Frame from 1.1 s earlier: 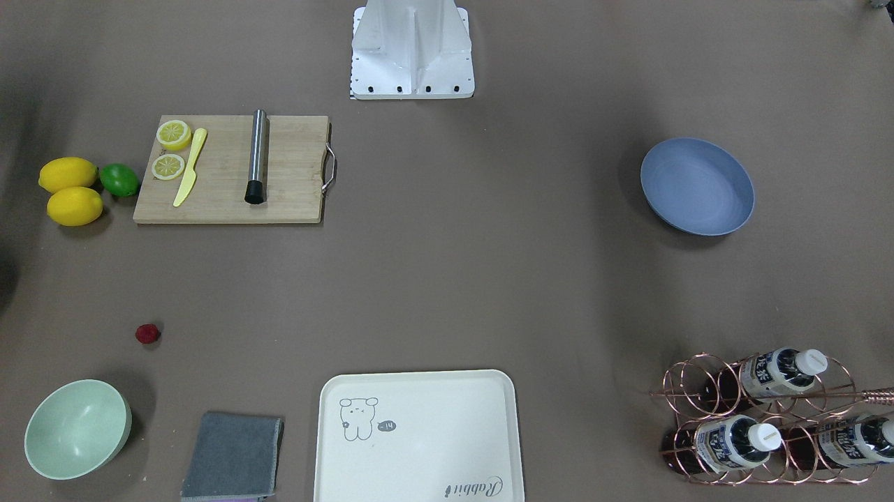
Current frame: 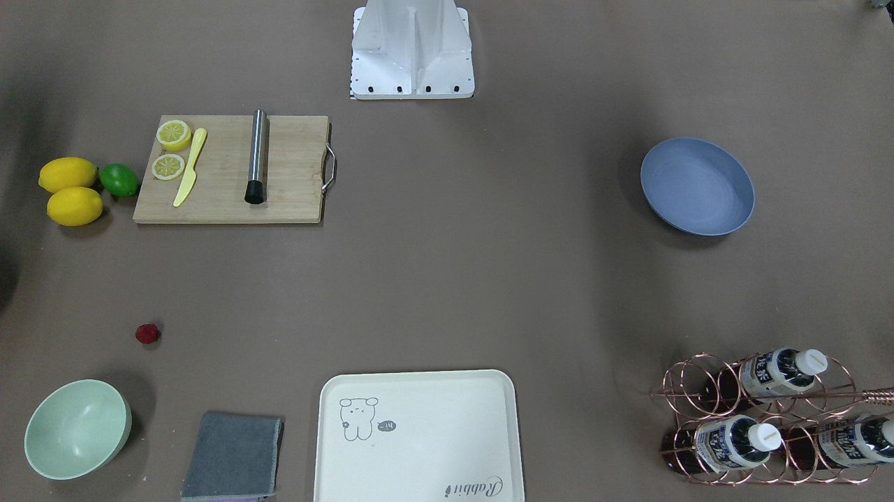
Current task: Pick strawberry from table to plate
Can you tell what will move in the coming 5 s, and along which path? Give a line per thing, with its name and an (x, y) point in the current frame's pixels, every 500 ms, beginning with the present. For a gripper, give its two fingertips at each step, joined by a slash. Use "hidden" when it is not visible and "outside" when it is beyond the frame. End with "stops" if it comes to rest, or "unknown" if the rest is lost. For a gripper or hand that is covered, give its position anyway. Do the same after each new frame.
blue plate: (697, 185) (697, 185) (697, 185) (697, 185) (697, 185) (697, 185) (676, 190) (652, 195) (585, 203) (487, 213) (412, 218)
robot's left gripper: outside outside outside/(869, 186) (838, 211)/(792, 202) (796, 213)/(756, 204) (767, 210)/(733, 203) (738, 207)/(728, 204) (707, 199)/(705, 199) (632, 220)/(630, 220) (529, 224)/(527, 224) (473, 212)/(471, 212)
robot's right gripper: outside outside outside outside outside outside outside outside (55, 282)/outside (138, 308)/(76, 313) (161, 328)/(106, 335)

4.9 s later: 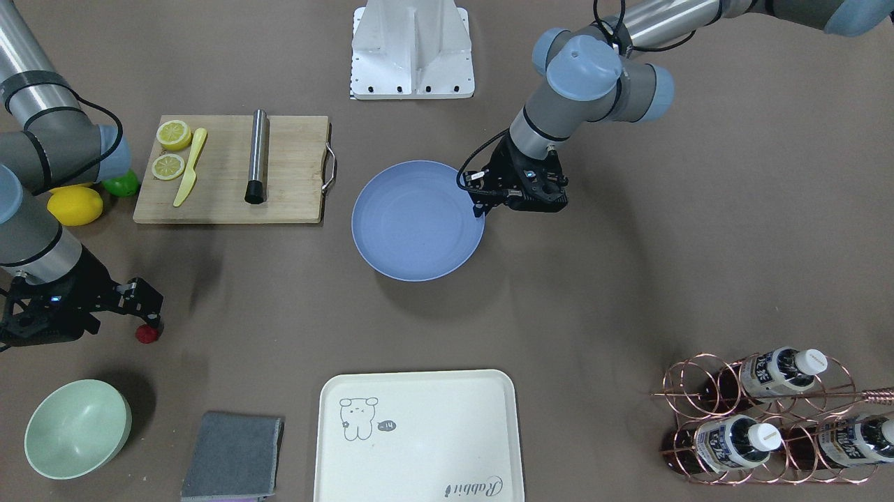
blue plate: (418, 220) (404, 215) (400, 212) (400, 215) stops
red strawberry: (147, 333) (147, 333) (147, 333) (211, 302) (275, 270) (339, 239) (401, 211) stops
robot's left gripper: (480, 214)/(478, 214) (462, 208)/(460, 208) (459, 205)/(457, 205) (462, 203)/(451, 203) (508, 206)/(464, 203) (647, 245)/(600, 236) (704, 250)/(656, 241) (742, 251)/(693, 240) (858, 247)/(803, 233) outside/(863, 229) outside/(883, 229)
robot's right gripper: (157, 324)/(100, 331) (168, 330)/(119, 337) (170, 332)/(133, 337) (165, 335)/(146, 338) (224, 313)/(206, 316) (356, 235)/(339, 237) (410, 212)/(392, 214) (376, 218)/(328, 223) (156, 243)/(96, 257) outside outside

